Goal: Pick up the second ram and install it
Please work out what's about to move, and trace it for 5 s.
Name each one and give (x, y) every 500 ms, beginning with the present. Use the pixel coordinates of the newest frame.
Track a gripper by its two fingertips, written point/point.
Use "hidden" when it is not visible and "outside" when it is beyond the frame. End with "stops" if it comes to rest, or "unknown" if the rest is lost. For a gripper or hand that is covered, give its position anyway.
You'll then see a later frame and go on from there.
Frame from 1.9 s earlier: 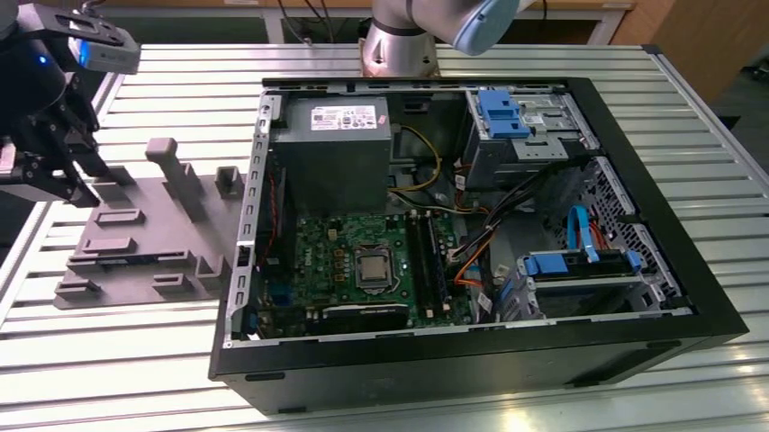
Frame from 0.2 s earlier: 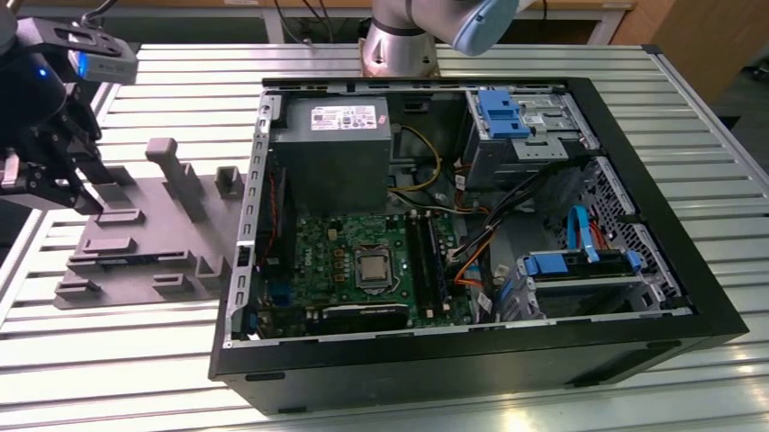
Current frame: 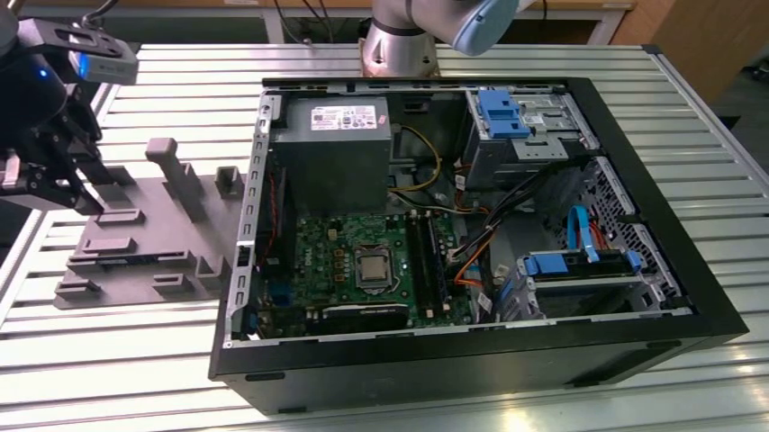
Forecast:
gripper: (109, 191)/(100, 220) (110, 193)/(101, 221) (111, 194)/(103, 223) (113, 197)/(105, 225) (115, 199)/(107, 227) (116, 200)/(108, 228) (117, 201)/(109, 229) (117, 202)/(109, 230) (120, 208)/(112, 236) (123, 214)/(116, 242) (126, 222)/(120, 244)

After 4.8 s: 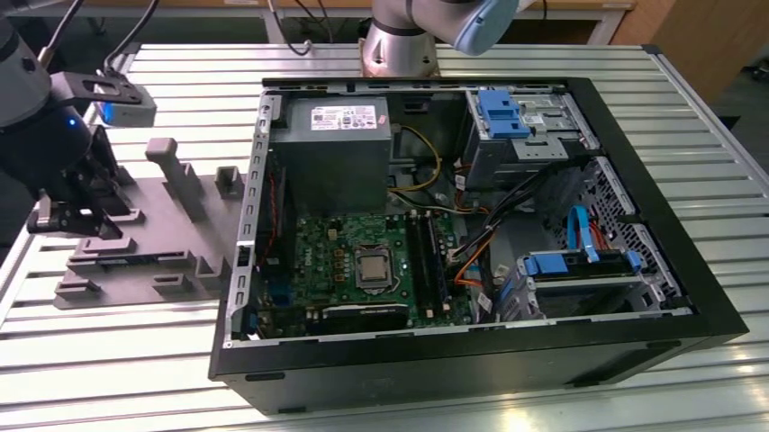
gripper: (125, 218)/(118, 245) (127, 225)/(121, 247) (130, 230)/(124, 252) (132, 235)/(126, 256) (133, 240)/(127, 261) (134, 244)/(129, 265) (136, 247)/(131, 268) (137, 248)/(131, 269) (138, 251)/(132, 272) (139, 253)/(134, 273) (138, 258)/(134, 273)

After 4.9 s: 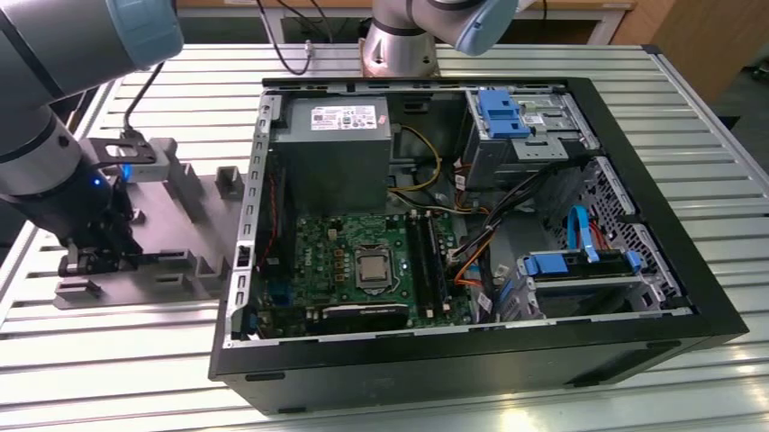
gripper: (138, 257)/(134, 272) (135, 259)/(131, 273) (133, 259)/(130, 274) (133, 259)/(129, 273) (134, 259)/(130, 273) (133, 262)/(131, 270) (132, 264)/(131, 268) (132, 264)/(131, 268) (130, 262)/(130, 266) (126, 258)/(125, 261) (122, 254)/(121, 257)

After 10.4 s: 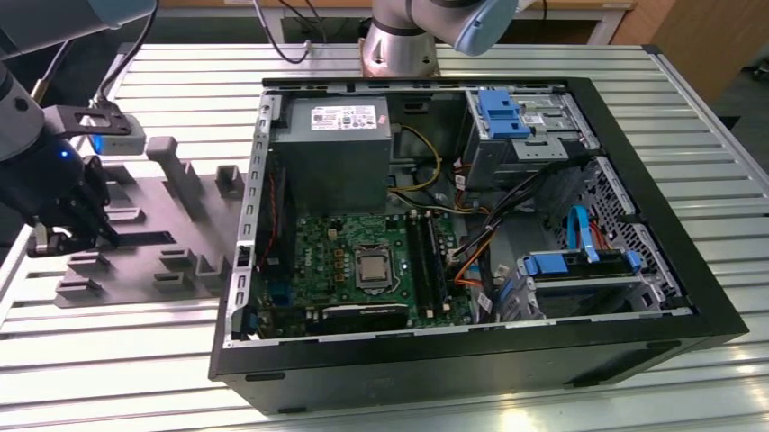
dark RAM stick: (111, 240) (110, 239) (109, 238) (108, 238) (106, 236) (105, 235) (104, 233) (102, 232) (100, 230) stops
gripper: (116, 248)/(115, 251) (115, 247)/(114, 251) (114, 247)/(113, 250) (113, 246)/(112, 249) (112, 244)/(111, 248) (110, 243)/(109, 246) (109, 242)/(108, 245) (107, 240)/(106, 243) (106, 238)/(105, 242) stops

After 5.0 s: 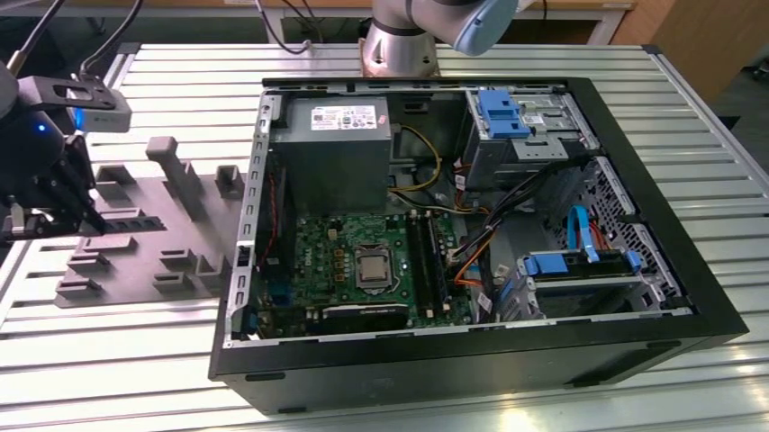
dark RAM stick: (97, 227) (95, 225) (93, 223) (92, 221) (91, 220) (89, 218) (88, 215) (85, 213) (83, 210) (80, 207) (78, 205)
gripper: (102, 235)/(101, 239) (101, 234)/(100, 237) (99, 232)/(98, 236) (98, 231)/(97, 234) (96, 229)/(95, 233) (94, 228)/(93, 231) (92, 226)/(91, 229) (90, 223)/(88, 227) (87, 221)/(86, 225) (84, 218)/(82, 221) (81, 215)/(79, 219)

